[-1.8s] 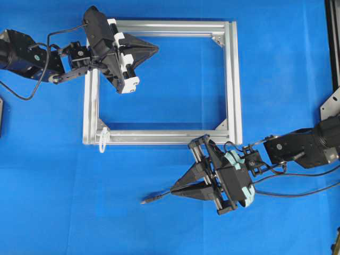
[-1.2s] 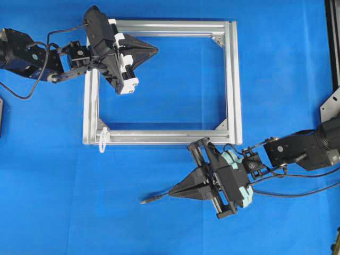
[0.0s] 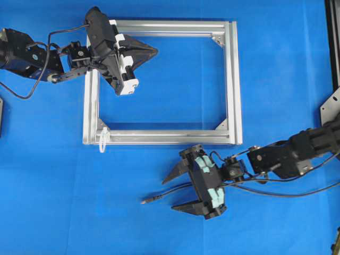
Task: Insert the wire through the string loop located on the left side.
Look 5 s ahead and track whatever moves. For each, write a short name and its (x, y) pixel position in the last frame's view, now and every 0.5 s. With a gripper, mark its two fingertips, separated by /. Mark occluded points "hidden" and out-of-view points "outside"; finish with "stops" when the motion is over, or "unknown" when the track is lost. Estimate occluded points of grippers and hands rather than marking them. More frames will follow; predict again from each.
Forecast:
black wire with plug: (241, 188) (241, 188) (240, 189) (240, 188) (240, 187) (239, 187) (239, 186) (239, 186) (236, 170) (233, 156) (228, 159)
robot's right gripper: (175, 214)/(163, 179) (169, 205)/(164, 187) (167, 195)/(167, 195) (167, 194)/(167, 194) (168, 194)/(168, 194) (168, 194)/(168, 193) (168, 193)/(168, 193) (168, 193)/(168, 193) (161, 162)/(161, 162) (159, 139)/(159, 139) (148, 139)/(148, 139)

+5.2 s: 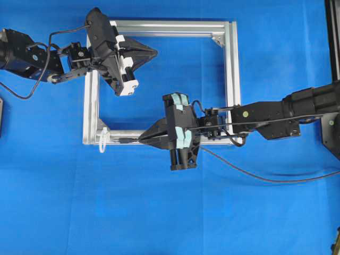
black wire with plug: (225, 161) (223, 162) (222, 163) (222, 163) (222, 164) (220, 164) (215, 167) (209, 167) (207, 167) stops
robot's left gripper: (157, 52)/(158, 54) (157, 52)/(158, 54) (157, 52)/(158, 54) (157, 52)/(158, 54) (157, 52)/(158, 54) (157, 51)/(158, 54) (157, 52)/(158, 54) (158, 54)/(159, 56) (158, 55)/(159, 57) (139, 60)/(140, 62) (102, 62)/(103, 64)
robot's right gripper: (142, 140)/(142, 139) (138, 139)/(138, 139) (138, 139)/(138, 139) (139, 140)/(139, 139) (139, 141)/(139, 141) (134, 141)/(134, 141) (123, 143)/(123, 143) (110, 142)/(110, 141) (106, 141)/(106, 141) stops

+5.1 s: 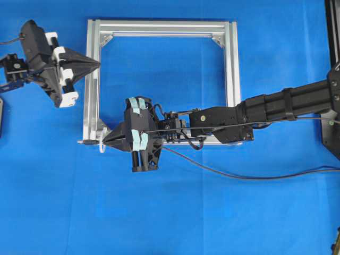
robot's left gripper: (97, 63)/(98, 65) (97, 69)/(98, 71) (96, 117)/(96, 119) (89, 140)/(89, 142) (89, 140)/(89, 143) (92, 124)/(83, 160) (92, 124)/(85, 159) (95, 125)/(88, 160) (95, 125)/(88, 160) (94, 130)/(90, 152) (92, 138)/(91, 143)

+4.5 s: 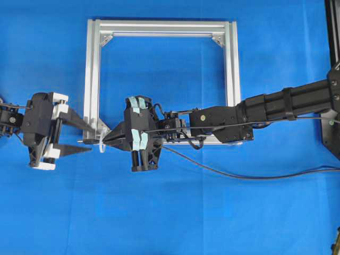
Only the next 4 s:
black wire with plug: (207, 167) (207, 167) (207, 167) (205, 167) (195, 168) (185, 172) (184, 178) (192, 178) (195, 173)
robot's left gripper: (94, 131)/(90, 150) (92, 138)/(91, 143) (92, 137)/(91, 143) (91, 137)/(90, 142) (67, 135)/(65, 141) (44, 130)/(43, 136) (48, 130)/(47, 136) (53, 110)/(47, 142) (52, 110)/(46, 139)
robot's right gripper: (105, 140)/(105, 140) (106, 140)/(106, 140) (105, 152)/(106, 130) (107, 165)/(107, 127) (108, 165)/(108, 127) (108, 166)/(108, 128) (108, 166)/(108, 128) (108, 166)/(108, 128) (106, 165)/(106, 125)

